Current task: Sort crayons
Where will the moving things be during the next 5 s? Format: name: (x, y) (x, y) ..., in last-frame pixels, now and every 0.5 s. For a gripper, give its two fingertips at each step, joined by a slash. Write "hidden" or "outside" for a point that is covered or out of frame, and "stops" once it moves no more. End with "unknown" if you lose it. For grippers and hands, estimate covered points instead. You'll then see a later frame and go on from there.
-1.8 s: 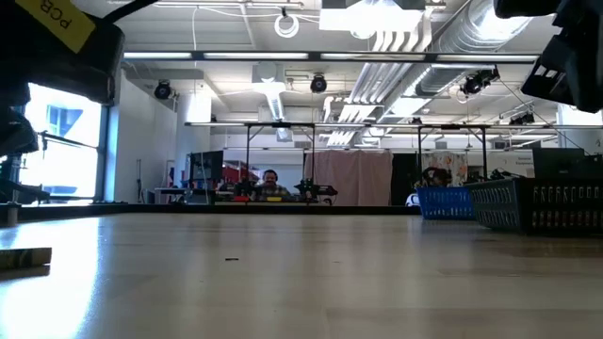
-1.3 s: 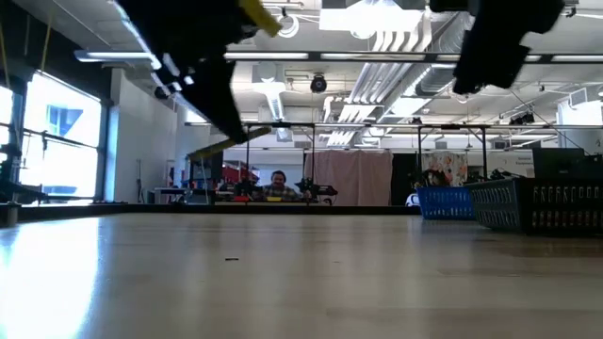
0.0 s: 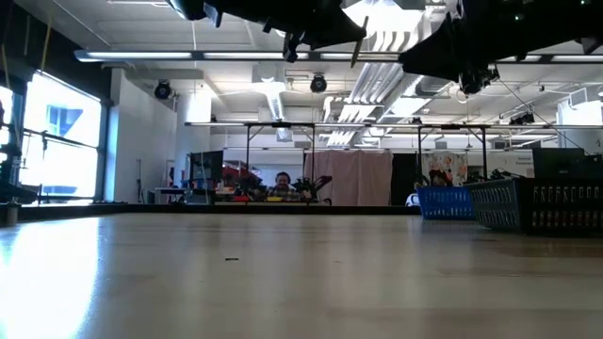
yellow crayon: (359, 41) hidden hidden hidden (389, 54) (438, 105) (441, 179) hidden hidden hidden hidden
robot's left gripper: (363, 35)/(363, 35) (368, 39)/(368, 39) (376, 35)/(376, 35) (377, 35)/(377, 35) (377, 37)/(377, 36) (375, 39)/(379, 34) (380, 43)/(385, 37) (294, 112)/(297, 108) (82, 104)/(91, 96) outside outside
robot's right gripper: (400, 63)/(402, 70) (386, 46)/(388, 56) (361, 46)/(366, 59) (355, 48)/(358, 54) (364, 63)/(364, 63) (429, 118)/(430, 118) (445, 179)/(449, 178) (410, 134)/(412, 137) (397, 90)/(396, 94) (394, 95)/(393, 99) (392, 108)/(391, 113)

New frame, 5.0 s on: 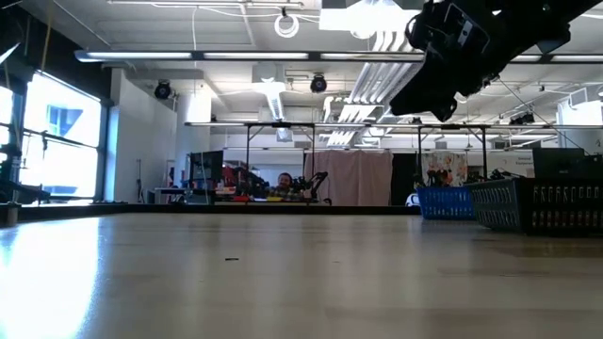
red crayon: hidden hidden hidden hidden (160, 203) (318, 148) (382, 88) (402, 60) (404, 53) (423, 63) (454, 83)
robot's left gripper: outside outside outside outside (219, 186)/(219, 186) (325, 139)/(325, 139) (386, 88)/(386, 88) (402, 56)/(402, 56) (404, 45)/(404, 45) (408, 37)/(408, 37) (405, 41)/(407, 39)
robot's right gripper: (392, 108)/(391, 113) (393, 111)/(391, 117) (396, 113)/(395, 118) (397, 112)/(396, 118) (403, 108)/(402, 115) (391, 76)/(389, 84) (433, 89)/(433, 94) (447, 84)/(448, 93) (406, 54)/(407, 74) (387, 57)/(390, 72) (393, 64)/(393, 65)

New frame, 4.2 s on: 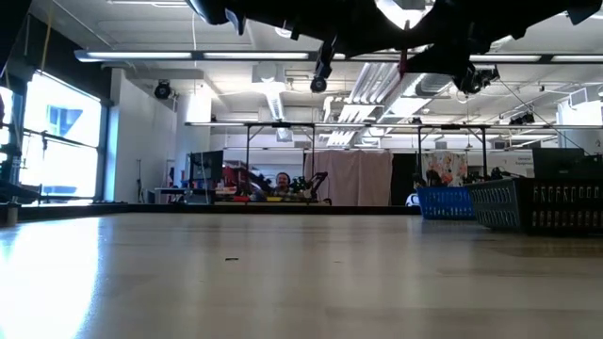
red crayon: (404, 51) (436, 71) (467, 91) (551, 138) hidden hidden hidden hidden hidden hidden hidden
robot's left gripper: (406, 41)/(406, 41) (407, 39)/(407, 38) (403, 44)/(408, 38) (383, 102)/(391, 95) (232, 139)/(239, 131) outside outside outside outside outside (154, 128)/(154, 127)
robot's right gripper: (396, 51)/(398, 70) (388, 60)/(388, 62) (406, 71)/(406, 72) (554, 163)/(554, 163) (570, 169)/(567, 175) (551, 168)/(548, 172) (512, 159)/(511, 160) (502, 154)/(502, 156) (497, 151)/(498, 153) (497, 151)/(497, 153) (454, 111)/(454, 118)

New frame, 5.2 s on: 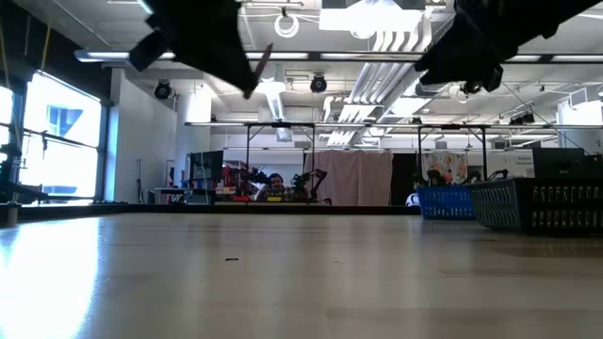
pinkish red crayon: (258, 71) (300, 48) (339, 26) (346, 19) (352, 13) (358, 15) (446, 95) (516, 151) hidden hidden hidden
robot's left gripper: (252, 89)/(252, 89) (323, 57)/(323, 57) (339, 44)/(339, 44) (353, 32)/(353, 32) (354, 30)/(354, 30) (354, 28)/(356, 26) (346, 41)/(357, 33) (326, 73)/(336, 67) (296, 109)/(306, 100) (41, 122)/(58, 110) outside
robot's right gripper: (419, 74)/(421, 85) (364, 26)/(368, 41) (348, 16)/(351, 36) (346, 8)/(349, 30) outside/(346, 12) (346, 3)/(346, 4) (375, 64)/(375, 65) (517, 159)/(517, 160) (521, 161)/(519, 168) (432, 89)/(428, 101) (412, 94)/(412, 103)

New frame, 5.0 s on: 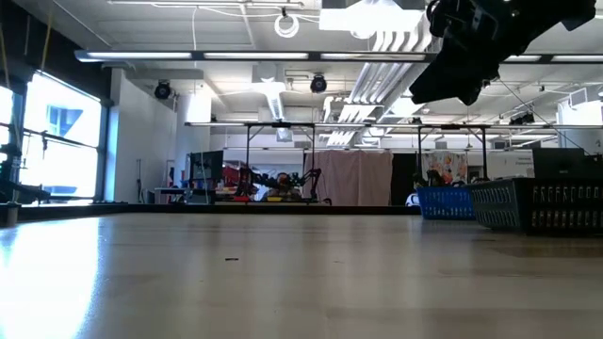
purple crayon: hidden hidden hidden hidden hidden hidden hidden (198, 126) (296, 76) (351, 23) (358, 13)
robot's left gripper: outside outside outside outside outside outside outside (212, 124)/(212, 124) (310, 81)/(311, 81) (355, 27)/(356, 27) (360, 16)/(360, 15)
robot's right gripper: (412, 94)/(412, 103) (411, 94)/(412, 103) (411, 94)/(412, 103) (411, 94)/(412, 103) (411, 97)/(412, 107) (406, 137)/(408, 145) (409, 93)/(407, 105) (440, 94)/(437, 107) (395, 68)/(398, 79) (384, 19)/(383, 34) outside/(365, 13)

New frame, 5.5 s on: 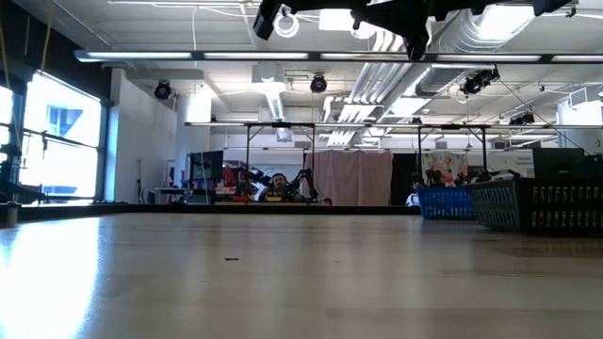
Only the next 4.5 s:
purple crayon: (361, 6) (359, 9) (396, 43) hidden hidden hidden hidden hidden hidden hidden
robot's left gripper: (366, 3)/(366, 3) (363, 5)/(365, 3) (366, 8)/outside (356, 21)/(367, 5) (347, 32)/(358, 16) (165, 106)/(172, 81) outside outside outside outside
robot's right gripper: outside/(350, 15) outside (370, 30)/(370, 31) outside outside outside (589, 80)/(561, 98) (528, 102)/(509, 113) stops

